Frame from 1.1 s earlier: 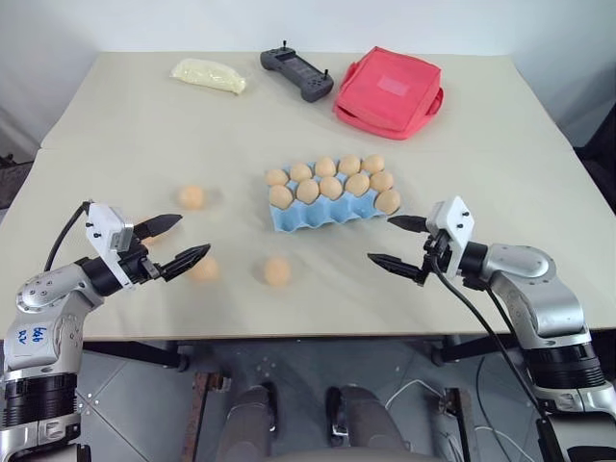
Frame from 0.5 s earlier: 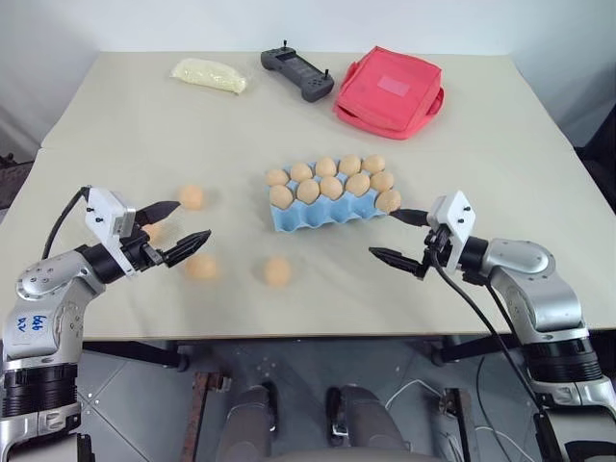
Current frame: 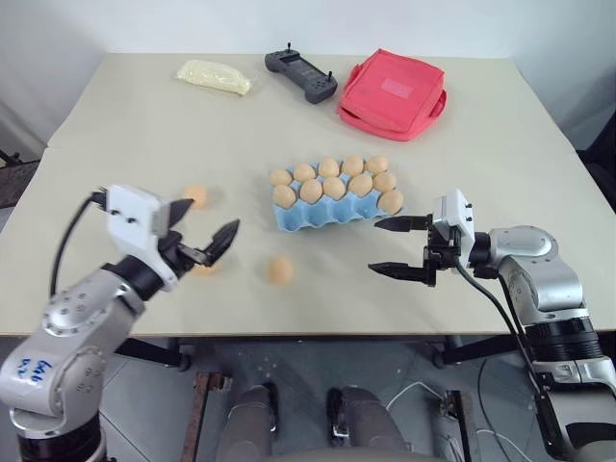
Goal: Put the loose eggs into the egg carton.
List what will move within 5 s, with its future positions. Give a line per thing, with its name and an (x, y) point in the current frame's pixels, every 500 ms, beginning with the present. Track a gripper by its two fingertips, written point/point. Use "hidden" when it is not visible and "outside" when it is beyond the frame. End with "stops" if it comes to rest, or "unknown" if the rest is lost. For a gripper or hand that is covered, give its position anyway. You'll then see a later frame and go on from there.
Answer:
brown egg: (279, 269) (281, 269) (283, 268) (286, 267) (322, 223) (358, 179) (372, 184) (379, 199) (377, 206) stops
brown egg: (203, 266) (205, 266) (206, 266) (208, 266) (212, 264) stops
left gripper: (194, 200)/(240, 219) (227, 230)/(267, 245) (250, 247)/(285, 261) (269, 260)/(299, 271) (308, 215)/(337, 229) (347, 169)/(374, 186) (364, 166)/(392, 180) (374, 167)/(404, 182) (364, 152)/(398, 173) (319, 145)/(354, 168) (254, 185)/(293, 204)
right gripper: (373, 224)/(368, 266) (377, 227)/(374, 269) (384, 227)/(380, 269) (390, 227)/(385, 268) (406, 224)/(398, 265) (423, 221)/(410, 262) (430, 218)/(413, 259) (435, 217)/(416, 258) (435, 215)/(415, 256) (425, 210)/(407, 251) (408, 205)/(394, 246)

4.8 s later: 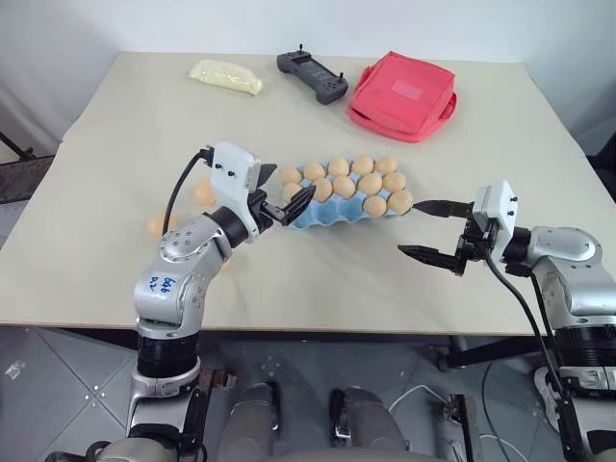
brown egg: (214, 263) (211, 262) (212, 263) (210, 265) (200, 216) (298, 171) (341, 180) (354, 209) (378, 280) (363, 350) hidden
left gripper: (277, 166)/(316, 186) (219, 214)/(260, 232) (177, 235)/(219, 242) (195, 255)/(236, 262) (187, 210)/(223, 217) (291, 160)/(321, 178) (336, 167)/(361, 189) (346, 162)/(370, 186) (321, 156)/(346, 181) (278, 152)/(306, 175) (223, 153)/(260, 169)
right gripper: (412, 205)/(398, 246) (402, 204)/(390, 245) (397, 202)/(386, 243) (397, 203)/(385, 244) (400, 205)/(388, 245) (412, 204)/(395, 245) (423, 212)/(402, 250) (425, 212)/(402, 250) (410, 216)/(390, 256) (387, 268)/(369, 303) (389, 257)/(379, 273)

